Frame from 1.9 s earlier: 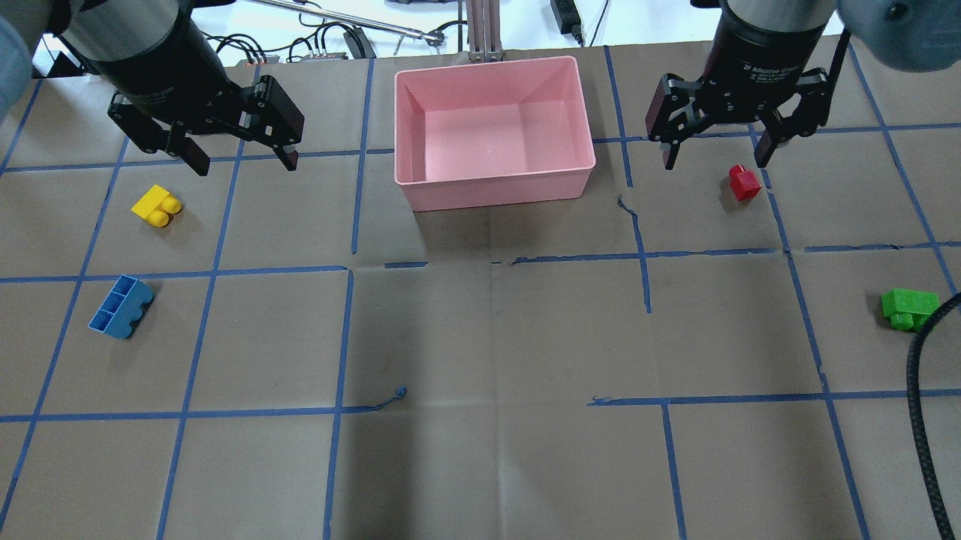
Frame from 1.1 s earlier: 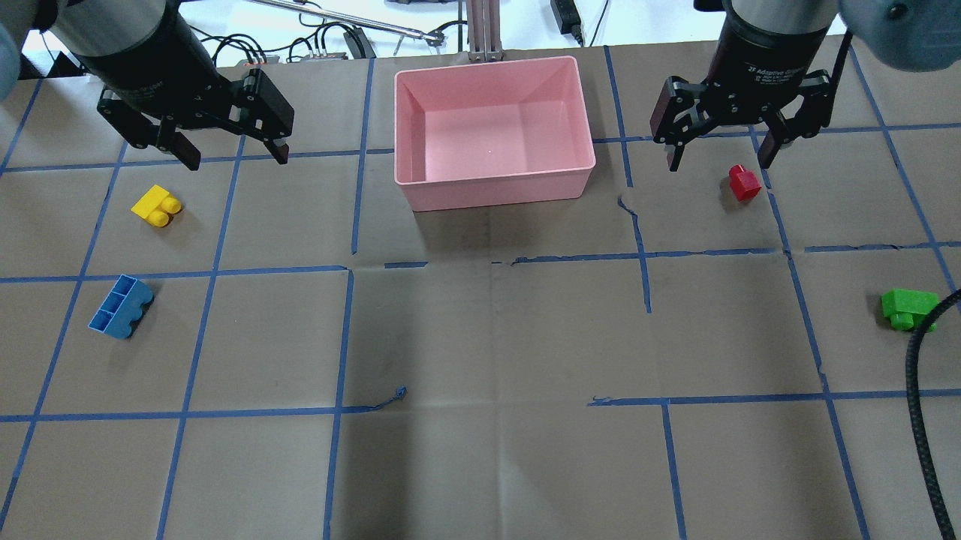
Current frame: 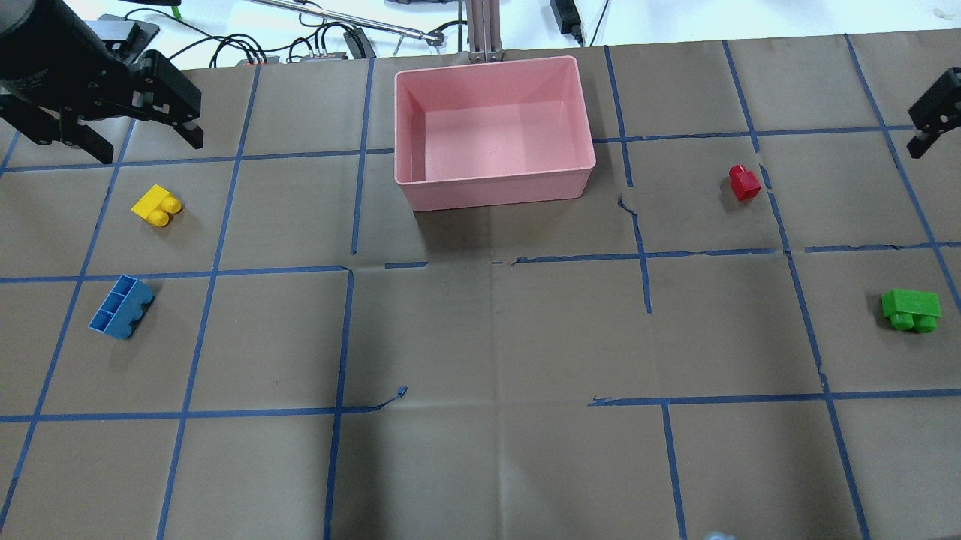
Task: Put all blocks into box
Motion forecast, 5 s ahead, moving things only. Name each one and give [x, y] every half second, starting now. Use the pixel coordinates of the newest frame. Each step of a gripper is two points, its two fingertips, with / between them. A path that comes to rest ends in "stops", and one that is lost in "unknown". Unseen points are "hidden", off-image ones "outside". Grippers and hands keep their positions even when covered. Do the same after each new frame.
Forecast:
blue block: [122, 306] [122, 306] [122, 306] [122, 306] [122, 306] [122, 306] [122, 305] [158, 266] [254, 199] [351, 131] [430, 122]
green block: [910, 309] [910, 309] [910, 309] [910, 309] [911, 310] [912, 310] [913, 310] [914, 287] [904, 226] [893, 164] [826, 123]
robot's left gripper: [115, 158]/[197, 143] [42, 210]/[113, 202] [45, 227]/[99, 233] [69, 237]/[111, 253] [97, 276]/[135, 294] [106, 300]/[139, 315] [119, 305]/[132, 311] [131, 264]/[146, 269] [209, 191]/[227, 193] [342, 119]/[360, 118] [426, 107]/[445, 104]
robot's right gripper: [912, 155]/outside [937, 208]/outside [900, 255]/outside [887, 292]/[946, 294] [892, 305]/[951, 306] [893, 314]/[952, 314] [894, 321]/[940, 322] [905, 309]/[949, 309] [920, 252]/outside [871, 175]/[920, 175] [795, 134]/[843, 136]

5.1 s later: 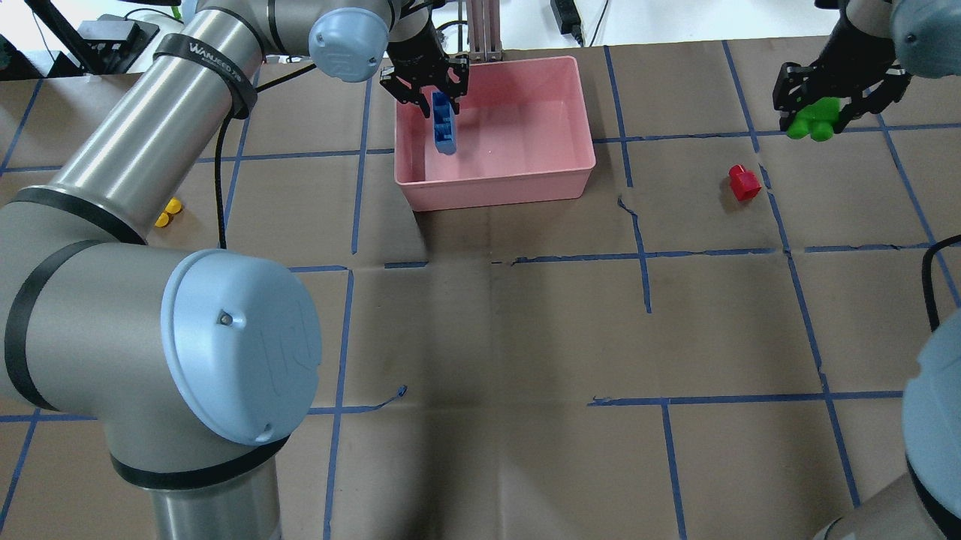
blue block: [443, 121] [473, 140] stops
green block: [814, 117] [748, 97] [684, 101] [603, 108] [521, 135] [523, 138] [539, 139] stops
yellow block: [156, 206] [156, 206] [156, 206] [156, 206] [156, 206] [156, 206] [156, 205] [158, 204] [220, 173] [283, 141] [368, 116]
robot's left gripper: [428, 109]/[451, 106] [347, 99]/[399, 96] [196, 117]/[248, 118] [136, 152]/[177, 167] [132, 180]/[164, 203] [140, 194]/[171, 217] [148, 202]/[173, 221] [151, 204]/[171, 219] [169, 195]/[191, 207] [253, 159]/[283, 161] [366, 109]/[398, 101]
robot's right gripper: [785, 128]/[832, 131] [718, 108]/[764, 112] [658, 112]/[702, 116] [578, 113]/[620, 118] [498, 144]/[536, 151] [506, 139]/[545, 145] [542, 103]/[596, 108] [639, 92]/[695, 86] [718, 142]/[767, 129] [717, 168]/[758, 150] [718, 176]/[760, 160]

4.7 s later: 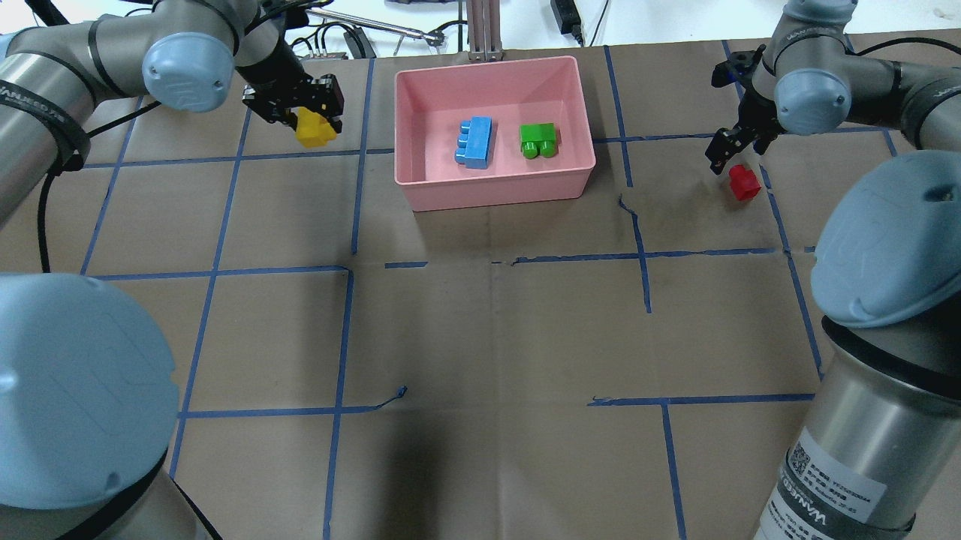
yellow block: [312, 126] [417, 107] [426, 144] [428, 162] stops
red block: [743, 183] [743, 183] [745, 183] [738, 159] [722, 115] [627, 100] [554, 118] [535, 154] [532, 170] stops
robot's left gripper: [302, 133]/[335, 129] [407, 110]/[440, 101] [407, 115]/[459, 101] [334, 119]/[393, 106] [266, 164]/[333, 156] [249, 156]/[321, 149] [231, 161]/[306, 155] [223, 160]/[300, 153] stops
robot's right gripper: [716, 172]/[757, 154] [718, 181]/[759, 167] [725, 182]/[753, 175] [734, 173]/[751, 168] [717, 119]/[735, 115] [617, 88]/[638, 87] [535, 116]/[554, 116] [518, 123]/[543, 125] [510, 101]/[564, 107] [576, 100]/[640, 100] [640, 159]/[716, 155]

